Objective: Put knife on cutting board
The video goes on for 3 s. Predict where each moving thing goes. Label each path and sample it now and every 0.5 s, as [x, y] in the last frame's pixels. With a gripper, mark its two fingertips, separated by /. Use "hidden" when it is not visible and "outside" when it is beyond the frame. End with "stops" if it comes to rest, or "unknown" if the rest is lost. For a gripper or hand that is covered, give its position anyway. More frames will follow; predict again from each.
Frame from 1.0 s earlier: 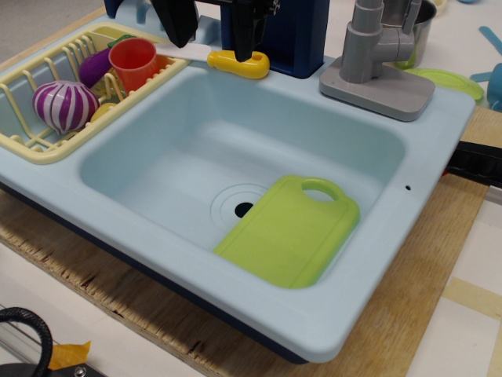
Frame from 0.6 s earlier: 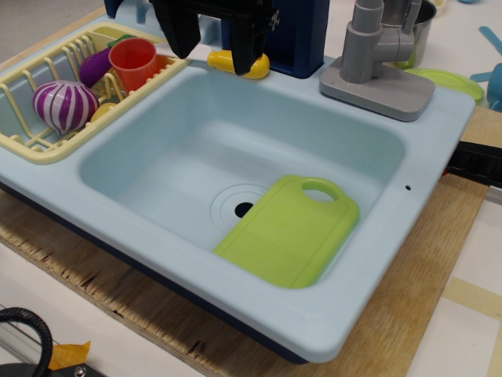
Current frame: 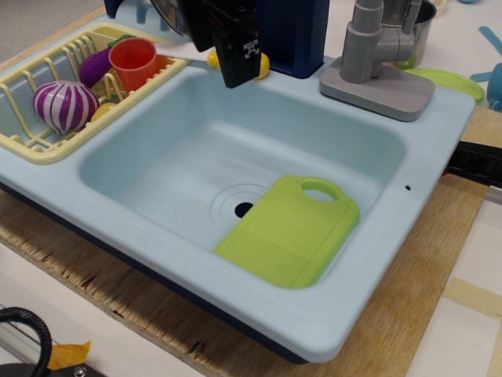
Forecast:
toy knife with yellow handle: [206, 57] [205, 57] [201, 57] [204, 60] [216, 61] [242, 108] [271, 188]
red plastic cup: [135, 65] [135, 65] [134, 66] [100, 100] [89, 115] stops
yellow toy food: [104, 115] [104, 115] [104, 115] [72, 138] [57, 148] stops
black robot gripper: [203, 50]/[239, 84] [223, 55]/[238, 85] [226, 62]/[238, 88] [227, 56]/[238, 79] [240, 53]/[250, 75] [267, 95]/[282, 117] [297, 167]/[319, 187]

